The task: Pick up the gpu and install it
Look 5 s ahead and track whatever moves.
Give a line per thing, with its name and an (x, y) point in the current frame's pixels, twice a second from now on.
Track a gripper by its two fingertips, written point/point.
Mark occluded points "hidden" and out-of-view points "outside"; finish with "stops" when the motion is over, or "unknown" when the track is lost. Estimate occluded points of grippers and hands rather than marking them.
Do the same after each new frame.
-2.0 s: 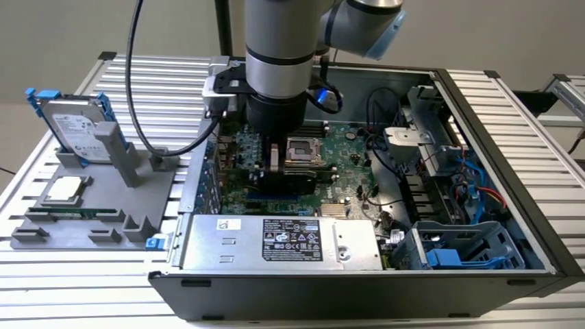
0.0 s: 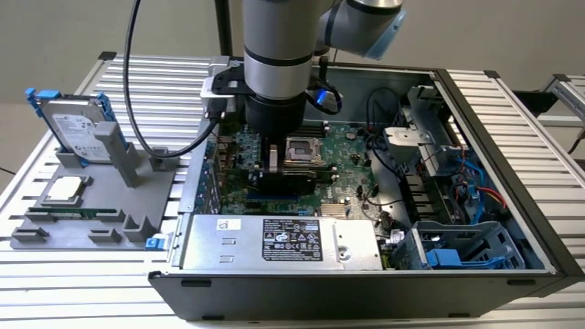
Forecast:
gripper: (270, 180)/(270, 180) (270, 181)/(270, 181) (269, 181)/(269, 181) (269, 182)/(269, 182) (269, 182)/(269, 182) (269, 182)/(269, 182) (269, 183)/(269, 183) (269, 184)/(269, 184) (269, 185)/(269, 185) (269, 161)/(269, 202) (269, 161)/(269, 202)

